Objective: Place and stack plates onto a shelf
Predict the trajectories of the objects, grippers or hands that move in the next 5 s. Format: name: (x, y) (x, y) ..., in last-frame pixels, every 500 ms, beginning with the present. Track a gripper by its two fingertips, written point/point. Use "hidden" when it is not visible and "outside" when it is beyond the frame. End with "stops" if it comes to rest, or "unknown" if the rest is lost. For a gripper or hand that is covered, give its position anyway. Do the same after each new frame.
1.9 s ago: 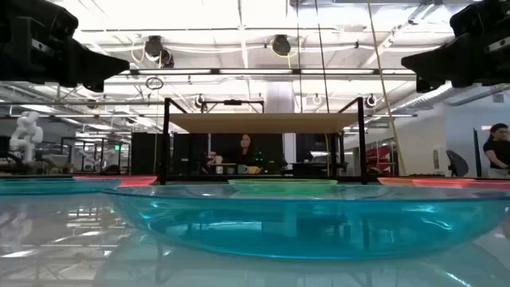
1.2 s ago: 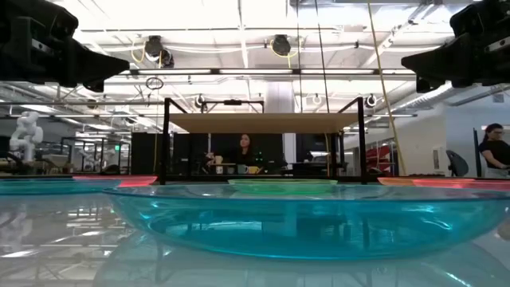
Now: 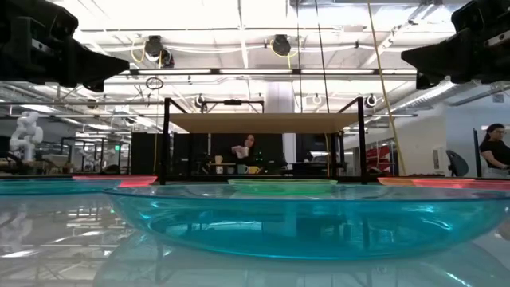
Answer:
orange plate: (419, 183) (419, 183) (419, 183) (419, 183) (419, 183) (419, 183) (419, 183) (416, 181) (414, 174) (413, 156) (408, 132)
robot's right gripper: (403, 69)/(403, 69) (404, 28)/(404, 28) (382, 63)/(382, 63) (381, 115)/(382, 116) (388, 156)/(393, 155) (398, 181)/(404, 176) (401, 183)/(405, 180) (402, 182)/(403, 181) (392, 165)/(392, 165) (393, 136)/(393, 136) (390, 114)/(390, 114)

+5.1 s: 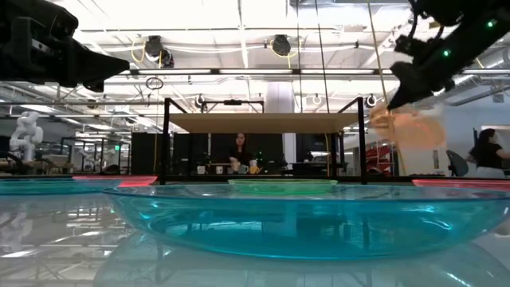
orange plate: (407, 128) (351, 69) (314, 93) (308, 107) (306, 106) (306, 108) (307, 111) stops
robot's left gripper: (128, 66)/(128, 66) (128, 66)/(128, 65) (128, 66)/(128, 66) (128, 66)/(128, 66) (128, 66)/(128, 66) (128, 66)/(128, 66) (128, 66)/(128, 66) (128, 66)/(128, 66) (129, 58)/(128, 58) (129, 37)/(129, 36) (150, 53)/(150, 53)
robot's right gripper: (388, 106)/(388, 106) (339, 47)/(339, 47) (306, 83)/(306, 83) (300, 101)/(300, 101) (297, 98)/(297, 98) (295, 99)/(297, 97) (295, 80)/(297, 78) (314, 50)/(315, 51) (324, 49)/(323, 51) (344, 33)/(340, 37) outside

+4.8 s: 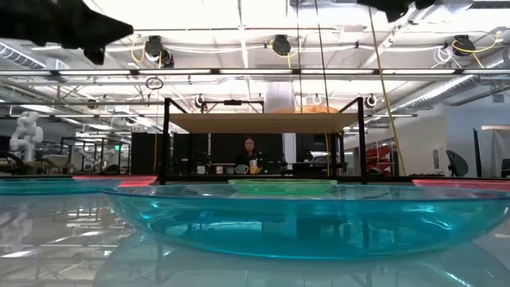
blue plate: (312, 219) (312, 219) (312, 219) (314, 224) (319, 223) (339, 190) (354, 172) (338, 121) (322, 55) (296, 61) (284, 88)
robot's left gripper: (135, 32)/(135, 32) (162, 59)/(162, 59) (174, 99)/(139, 111) (158, 162)/(99, 202) (178, 174)/(130, 215) (169, 170)/(151, 186) (182, 125)/(165, 140) (183, 139)/(181, 140) (219, 79)/(218, 80) (264, 63)/(264, 64) (268, 70)/(268, 70)
robot's right gripper: outside/(358, 1) outside (390, 0)/(385, 6) (390, 1)/(385, 7) (389, 4)/(384, 11) (389, 4)/(384, 11) (389, 4)/(384, 11) (389, 4)/(384, 11) outside/(384, 4) outside outside

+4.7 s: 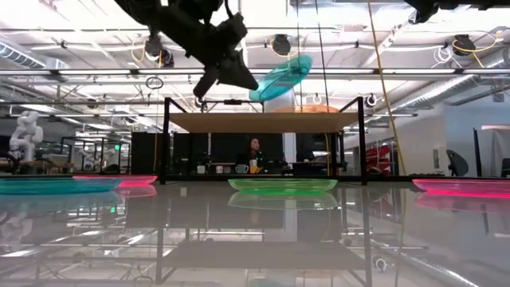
blue plate: (280, 79) (286, 93) (291, 108) stops
robot's left gripper: (258, 86)/(258, 87) (280, 75)/(280, 75) (284, 91)/(282, 95) (287, 49)/(285, 57) (280, 54)/(283, 59) (288, 89)/(290, 93) (294, 95)/(295, 100) (299, 95)/(298, 100) (301, 81)/(301, 88) (292, 97)/(292, 102) (301, 96)/(301, 101)

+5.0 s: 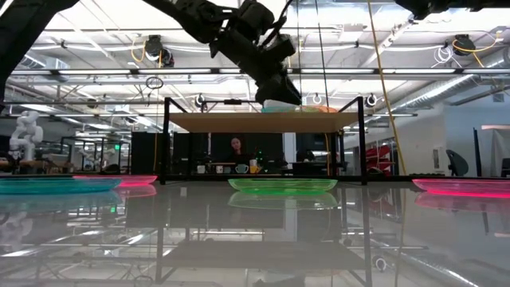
pink plate: (470, 187) (470, 187) (470, 187) (470, 187) (470, 187) (470, 187) (470, 187) (470, 187) (463, 187) (455, 187) (448, 187)
robot's left gripper: (301, 96)/(301, 101) (293, 87)/(294, 93) (290, 102)/(291, 105) (289, 107)/(289, 110) (301, 90)/(302, 94) outside outside outside outside outside outside
robot's right gripper: outside outside outside outside outside (374, 29)/(374, 31) (380, 79)/(377, 81) (456, 144)/(447, 147) (494, 178)/(481, 176) (488, 187)/(478, 182) (482, 183)/(481, 183)

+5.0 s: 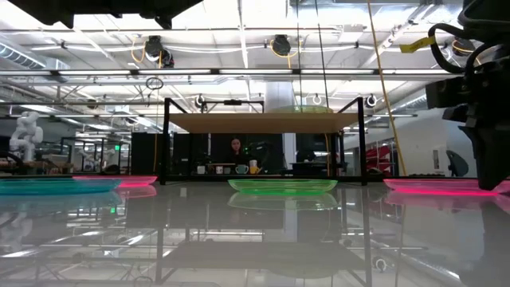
pink plate: (448, 187) (404, 141) (361, 95) (321, 62) (302, 78) (298, 102) (299, 107) stops
robot's left gripper: outside outside outside outside outside outside outside (174, 89)/(175, 89) (125, 133)/(127, 134) (123, 149)/(121, 148) (80, 53)/(62, 39)
robot's right gripper: (482, 183)/(481, 183) (477, 158)/(477, 158) (411, 67)/(411, 67) (335, 37)/(335, 37) (305, 62)/(305, 62) (299, 98)/(299, 98) (297, 94)/(298, 93) (314, 42)/(313, 43) (336, 31)/(332, 35) (338, 25)/(335, 29) (338, 25)/(335, 29)

